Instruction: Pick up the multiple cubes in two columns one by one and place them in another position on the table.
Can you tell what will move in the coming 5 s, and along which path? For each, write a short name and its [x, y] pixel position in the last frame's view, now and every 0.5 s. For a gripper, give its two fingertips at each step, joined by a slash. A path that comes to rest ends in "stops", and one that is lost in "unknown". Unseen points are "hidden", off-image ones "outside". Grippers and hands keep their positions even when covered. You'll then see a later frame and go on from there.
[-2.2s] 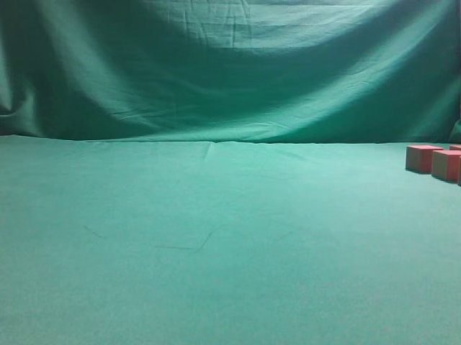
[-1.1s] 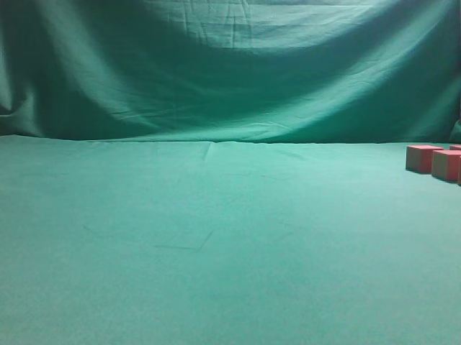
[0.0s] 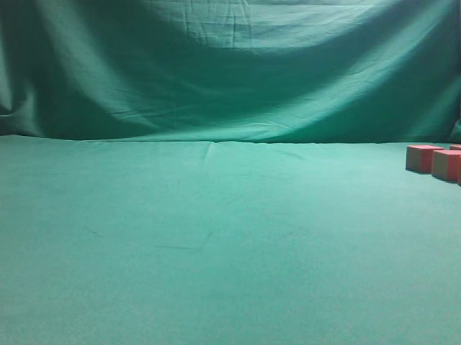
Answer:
pink cube: hidden hidden hidden hidden hidden hidden hidden [422, 67] [339, 19] [317, 79] [308, 107]
black gripper: outside outside outside outside outside outside outside [410, 67]/[427, 63] [323, 22]/[353, 17] [304, 87]/[330, 81] [295, 113]/[320, 107]

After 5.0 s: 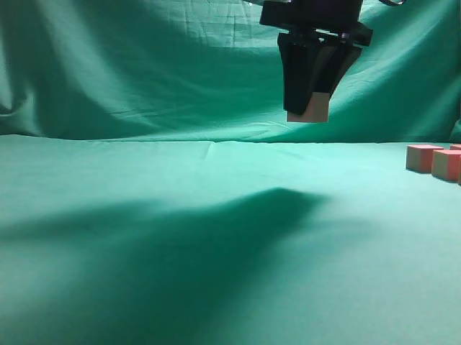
pink cube: [308, 107] [306, 106] [287, 134] [286, 146] [284, 157] [283, 164] stops
black gripper: [295, 113]/[320, 107] [292, 112]/[318, 106] [274, 141]/[298, 134] [273, 153]/[296, 146] [272, 165]/[294, 158] [266, 168]/[296, 158] [253, 159]/[304, 143] outside outside outside outside

